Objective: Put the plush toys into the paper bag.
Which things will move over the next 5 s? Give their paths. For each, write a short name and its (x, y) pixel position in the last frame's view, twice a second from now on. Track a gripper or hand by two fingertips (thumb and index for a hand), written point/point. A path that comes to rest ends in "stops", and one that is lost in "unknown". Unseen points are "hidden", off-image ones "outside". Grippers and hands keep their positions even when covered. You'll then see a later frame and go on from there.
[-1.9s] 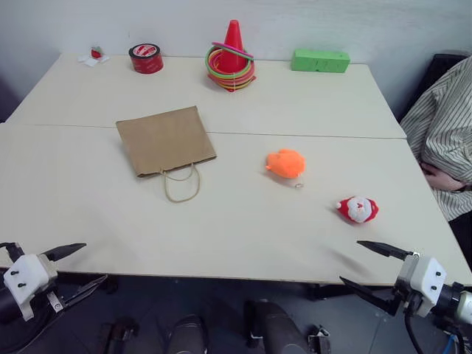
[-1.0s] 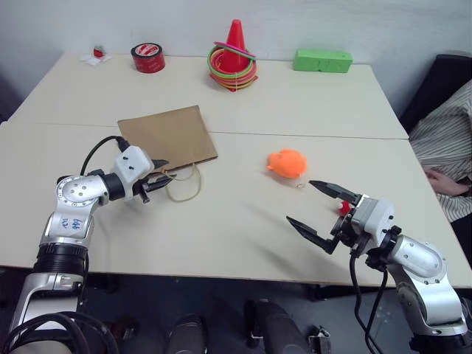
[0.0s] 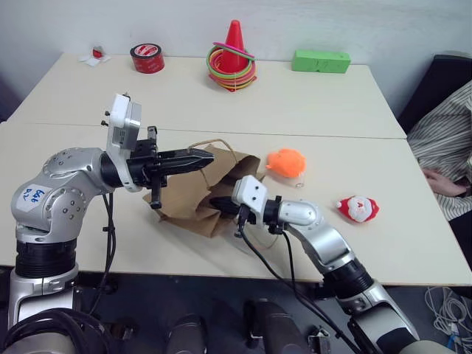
brown paper bag: (204, 191) (199, 192) (208, 197) (204, 197) (201, 193) (199, 190) (198, 187) (194, 194) (199, 198) (197, 199) (193, 201)
orange plush toy: (286, 163) (286, 163) (286, 163) (286, 163) (273, 167) (251, 175) (229, 182) (217, 196) (220, 200) (217, 202) (212, 205)
left gripper: (214, 156)/(214, 159) (182, 117)/(182, 120) (215, 153)/(215, 156) (218, 159)/(218, 162) (221, 160)/(221, 164) (225, 161)/(225, 164) (229, 161)/(229, 164) (226, 156)/(226, 159) (221, 155)/(221, 158) (220, 158)/(220, 162) (199, 162)/(199, 165)
right gripper: (210, 200)/(209, 203) (215, 209)/(214, 212) (257, 190)/(246, 218) (336, 191)/(312, 218) (305, 169)/(286, 193) (264, 170)/(252, 190) (222, 170)/(218, 187) (219, 174)/(214, 202) (306, 183)/(292, 214) (372, 193)/(350, 221) (363, 197)/(349, 215)

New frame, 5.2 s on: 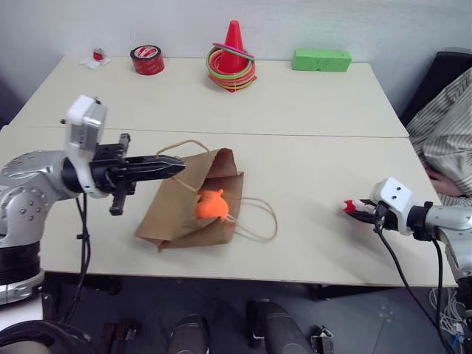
brown paper bag: (192, 201) (176, 204) (165, 200) (161, 203) (162, 209) (164, 209) (188, 195) (219, 175) stops
orange plush toy: (210, 206) (191, 212) (184, 210) (185, 212) (186, 217) (184, 218) (196, 208) (221, 187) (223, 186) (222, 186) (218, 183)
Santa plush toy: (364, 209) (231, 198) (195, 187) (193, 188) (197, 195) (197, 197) (216, 184) (239, 162) (237, 162) stops
left gripper: (185, 163)/(185, 167) (168, 155)/(168, 159) (172, 163)/(172, 166) (173, 164)/(173, 167) (171, 164)/(171, 168) (173, 164)/(173, 167) (171, 146)/(172, 150) (169, 121)/(171, 127) (162, 143)/(171, 159) (148, 182)/(164, 210) (192, 178)/(218, 203)
right gripper: (352, 200)/(344, 211) (223, 190)/(220, 207) (187, 180)/(180, 193) (189, 180)/(183, 194) (215, 186)/(207, 211) (239, 211)/(232, 223) (251, 192)/(250, 196) (275, 146)/(275, 149) (275, 175)/(275, 180) (274, 215)/(274, 224) (218, 216)/(218, 220)
human hand: (427, 171)/(431, 182) (454, 225)/(460, 240) (446, 213)/(452, 225) (439, 189)/(436, 199) (465, 213)/(456, 228) (457, 198)/(454, 222) (457, 214)/(464, 226) outside outside (454, 212)/(462, 226) (466, 195)/(457, 230)

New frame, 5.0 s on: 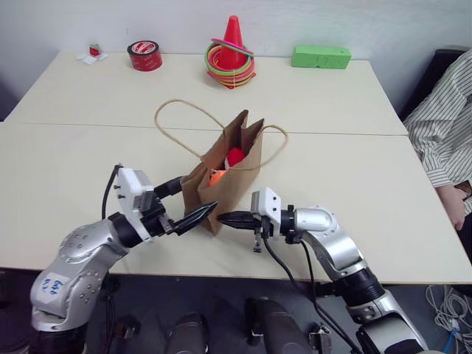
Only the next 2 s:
brown paper bag: (222, 173) (221, 170) (235, 184) (226, 191) (225, 190)
orange plush toy: (218, 183) (213, 171) hidden hidden hidden
left gripper: (192, 178)/(218, 203) (194, 170)/(211, 181) (201, 179)/(206, 184) (189, 186)/(194, 190) (147, 174)/(159, 207)
right gripper: (218, 216)/(218, 220) (212, 212)/(212, 215) (296, 220)/(296, 223) (335, 213)/(334, 216) (341, 187)/(338, 193)
human hand: (466, 195)/(457, 230) (466, 195)/(456, 230) (470, 204)/(465, 233) (469, 198)/(457, 226) (470, 198)/(456, 214)

